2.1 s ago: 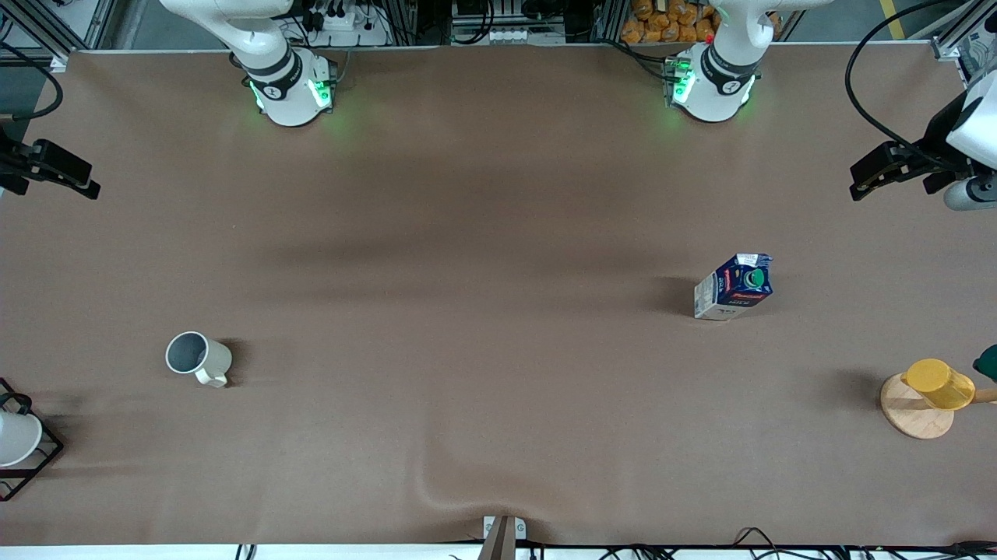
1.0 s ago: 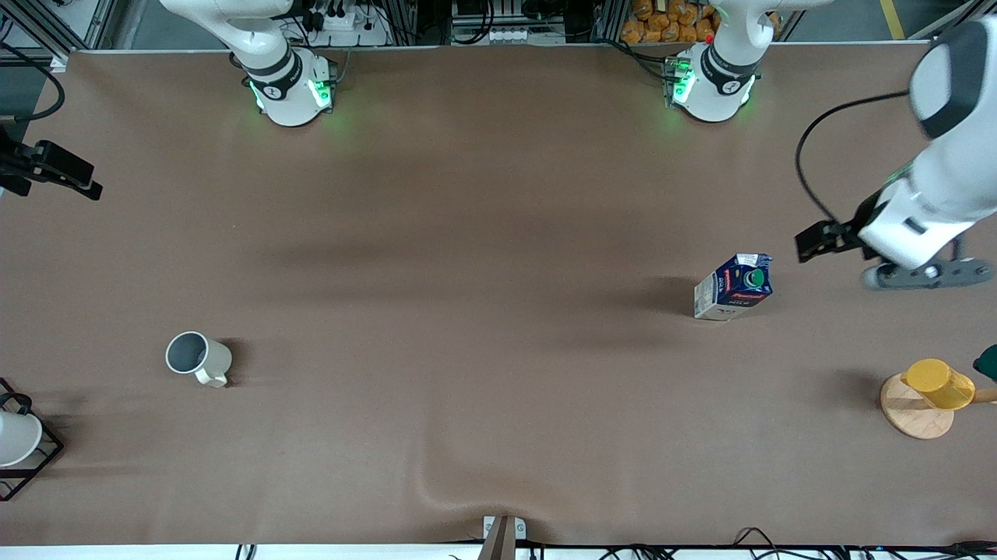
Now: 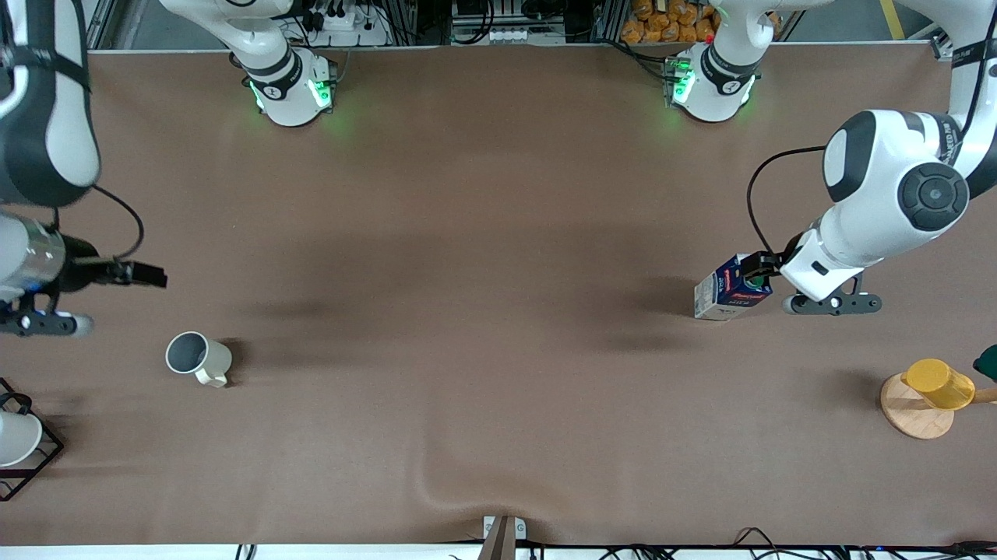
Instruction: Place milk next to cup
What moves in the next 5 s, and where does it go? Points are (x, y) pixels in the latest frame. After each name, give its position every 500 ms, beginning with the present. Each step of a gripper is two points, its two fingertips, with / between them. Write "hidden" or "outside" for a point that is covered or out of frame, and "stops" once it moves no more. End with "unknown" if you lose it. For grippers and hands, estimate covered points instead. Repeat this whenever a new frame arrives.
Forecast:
blue and white milk carton: (732, 288) (732, 288) (732, 288) (733, 292) (738, 300) (739, 301) (731, 299) (724, 297) (721, 295) (718, 294) (706, 290)
light grey cup with handle: (198, 358) (198, 358) (200, 358) (202, 358) (202, 363) (237, 362) (327, 344) (417, 326) (453, 319) (478, 313) (495, 310)
robot's left gripper: (749, 276)/(799, 275) (735, 276)/(783, 276) (731, 276)/(768, 277) (736, 278)/(761, 278) (743, 283)/(768, 284) (746, 281)/(773, 282) (727, 276)/(754, 278) (728, 272)/(756, 273) stops
robot's right gripper: (107, 279)/(162, 282) (109, 344)/(158, 345) (137, 356)/(182, 353) (164, 357)/(196, 354) (179, 357)/(181, 357) (193, 376)/(195, 376) (318, 363)/(320, 361) (391, 343)/(392, 341) (442, 330)/(443, 329) (455, 321)/(457, 320) (471, 311)/(473, 311)

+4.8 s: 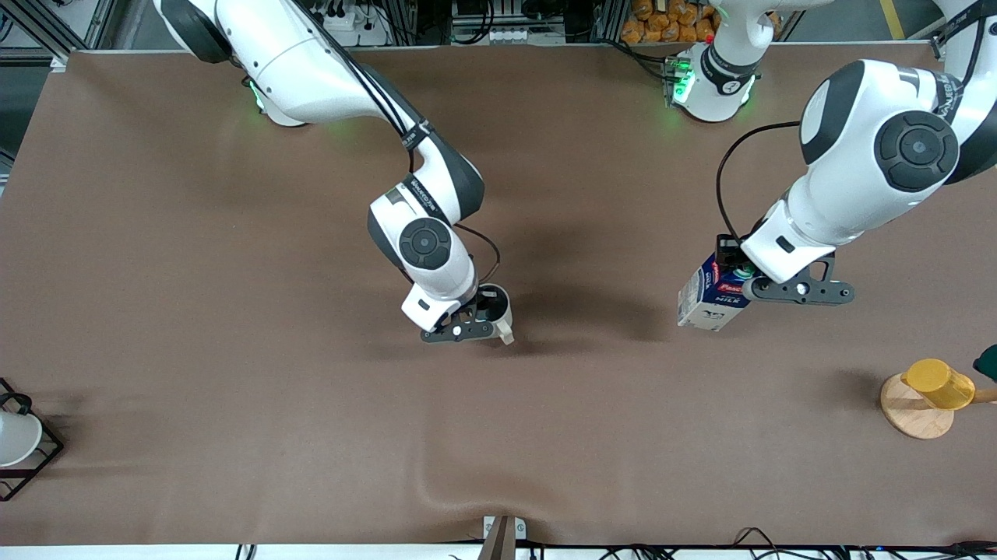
blue and white milk carton: (717, 292) (692, 287) (668, 282) (627, 264) (569, 248) (531, 242) (519, 248) (512, 253) stops
robot's left gripper: (724, 268)/(752, 269) (719, 267)/(747, 268) (678, 257)/(706, 258) (631, 240)/(657, 241) (564, 222)/(588, 221) (517, 223)/(540, 223) (508, 234)/(531, 233) (500, 241)/(523, 241) (494, 247)/(523, 246) (487, 252)/(535, 250) (587, 261)/(644, 253)
robot's right gripper: (470, 311)/(472, 311) (477, 307)/(479, 306) (478, 307)/(489, 306) (460, 307)/(502, 302) (375, 304)/(425, 297) (245, 273)/(298, 266) (140, 217)/(198, 220) (84, 196)/(144, 199) (57, 192)/(117, 193) (47, 179)/(110, 180) (25, 173)/(88, 176)

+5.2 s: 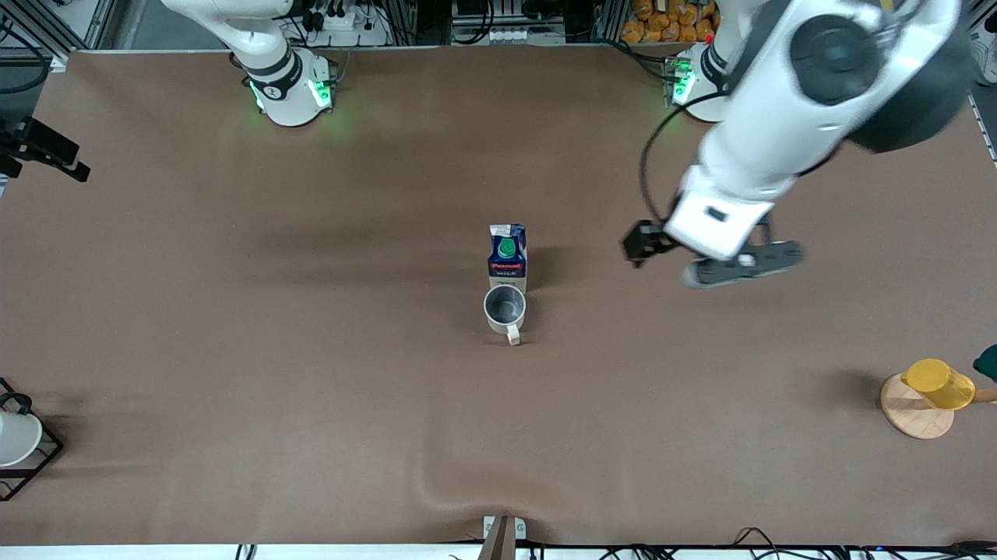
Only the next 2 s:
robot's left gripper: (639, 264)/(697, 251) (726, 263)/(786, 249) (763, 243)/(826, 232) (785, 241)/(848, 231) (785, 240)/(849, 231)
robot's right gripper: (22, 173)/(85, 176) (19, 182)/(82, 187) (28, 191)/(90, 195) stops

